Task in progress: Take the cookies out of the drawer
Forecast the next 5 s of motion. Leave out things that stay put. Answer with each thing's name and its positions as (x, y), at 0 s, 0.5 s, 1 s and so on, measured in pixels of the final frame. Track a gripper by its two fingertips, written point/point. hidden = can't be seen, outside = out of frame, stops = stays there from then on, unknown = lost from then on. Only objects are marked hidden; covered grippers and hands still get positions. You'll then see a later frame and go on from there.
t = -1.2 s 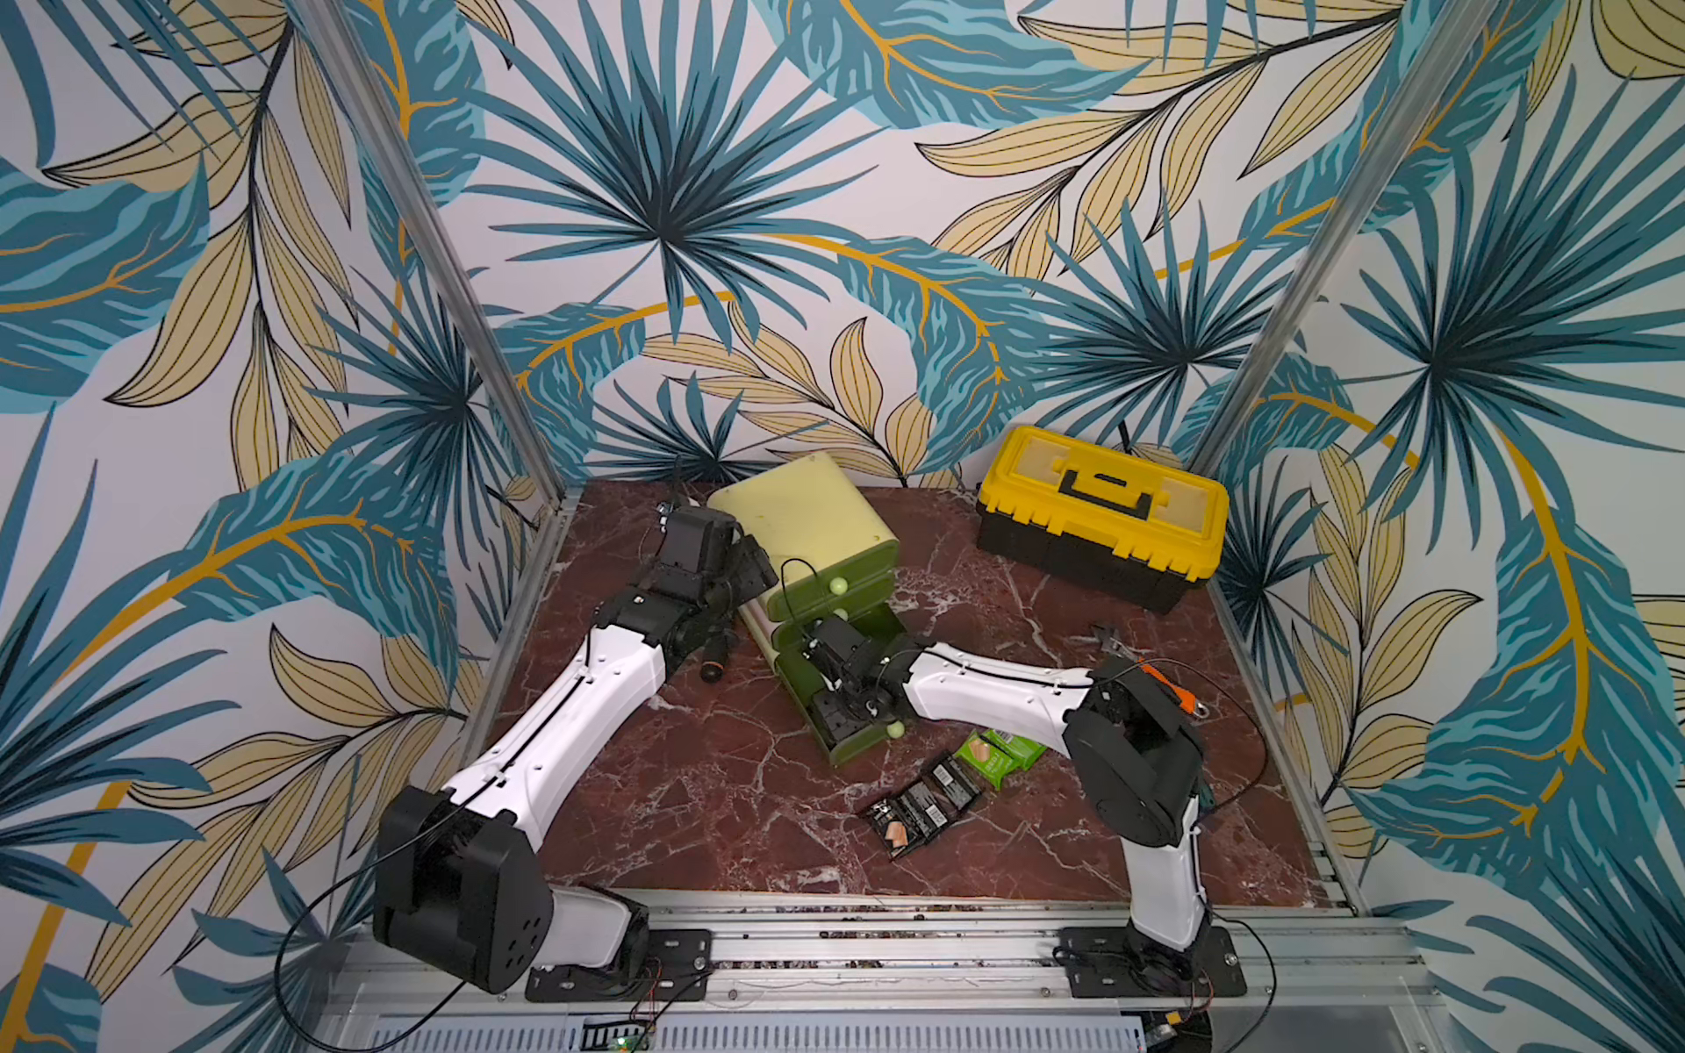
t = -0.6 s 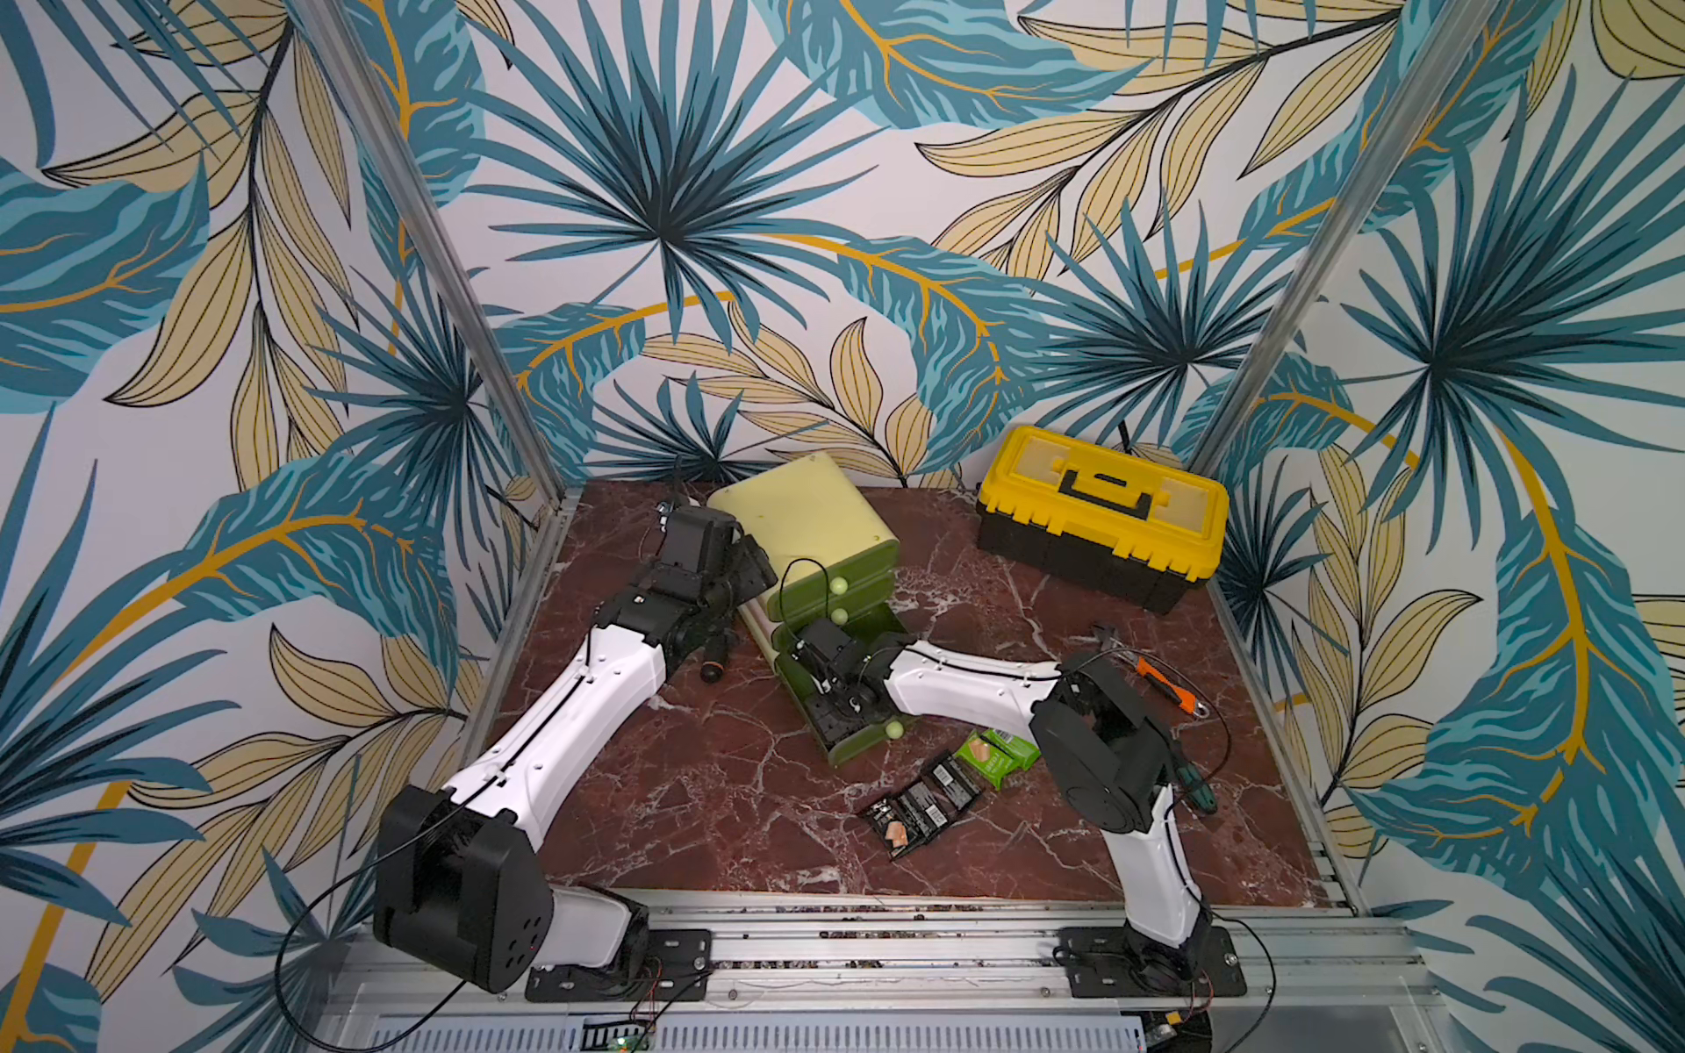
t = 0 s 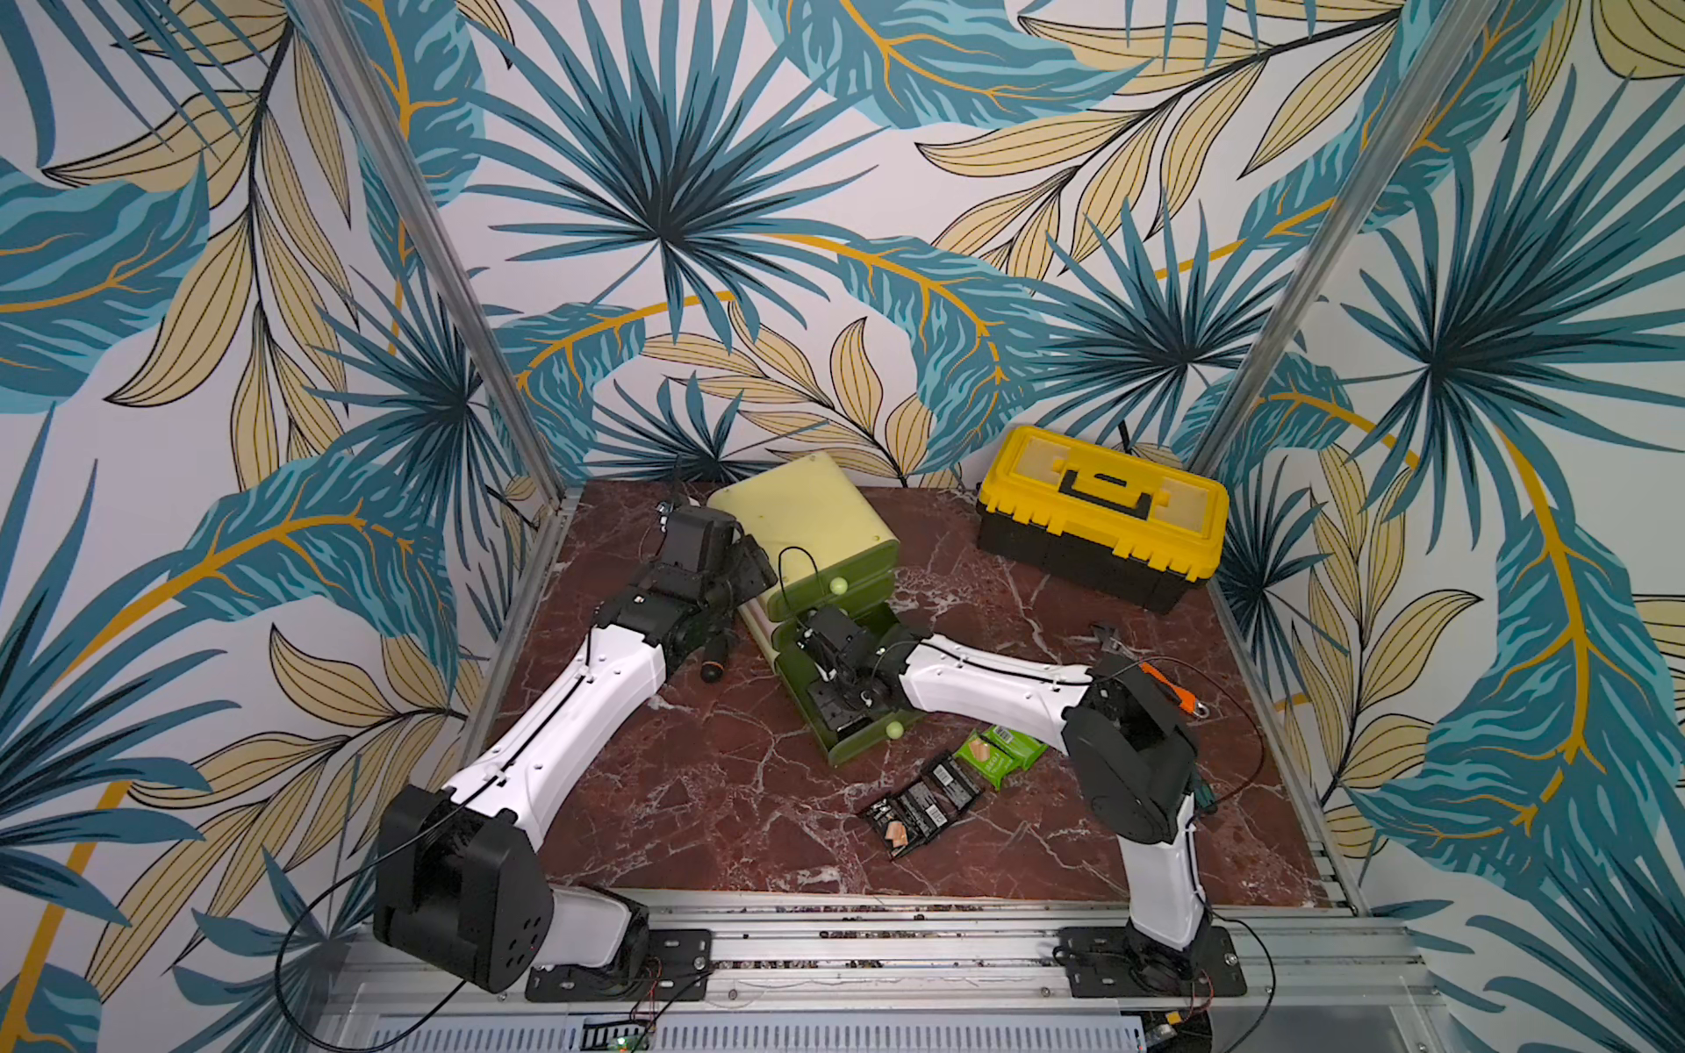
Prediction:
black cookie packet: (837, 706) (840, 709) (840, 763) (840, 817) (840, 835) stops
green drawer with round knob: (858, 684) (858, 684) (858, 684) (858, 684) (858, 684) (856, 681) (851, 674) (828, 642) (812, 616) stops
left gripper: (766, 590)/(745, 553) (766, 590)/(745, 553) (766, 590)/(745, 553) (766, 590)/(745, 553) (766, 590)/(745, 553) (766, 590)/(745, 553) (766, 590)/(745, 553) (766, 590)/(745, 553) (766, 590)/(745, 553) (766, 590)/(745, 553) (734, 581)/(710, 542)
right gripper: (824, 708)/(853, 692) (826, 709)/(853, 696) (825, 762)/(854, 748) (824, 814)/(855, 801) (862, 806)/(887, 787) (885, 776)/(906, 756) (883, 753)/(904, 735) (852, 715)/(877, 697) (831, 685)/(857, 667) (837, 678)/(861, 661) (898, 669)/(907, 641)

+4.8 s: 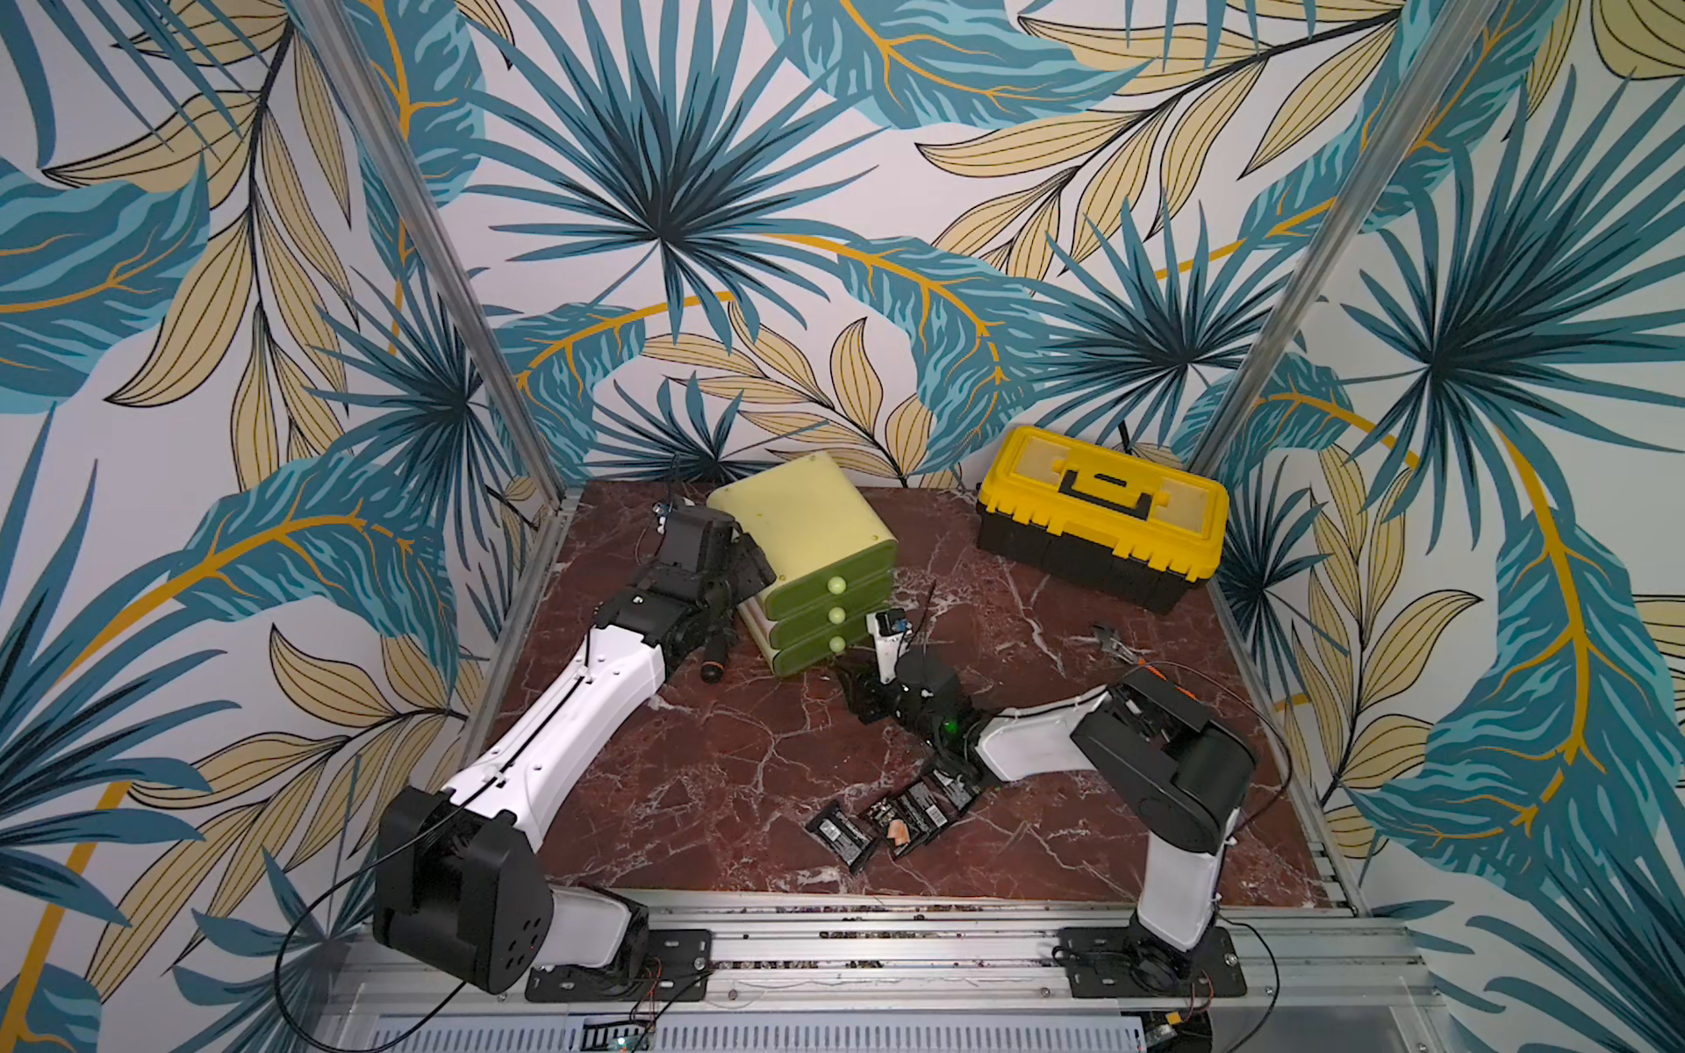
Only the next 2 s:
left gripper: (766, 590)/(745, 553) (698, 571)/(669, 529) (677, 640)/(577, 655) (681, 640)/(584, 652) (684, 640)/(590, 650)
right gripper: (845, 679)/(866, 663) (958, 658)/(953, 616) (1064, 640)/(1148, 640) (1060, 646)/(1148, 649) (1058, 650)/(1148, 655)

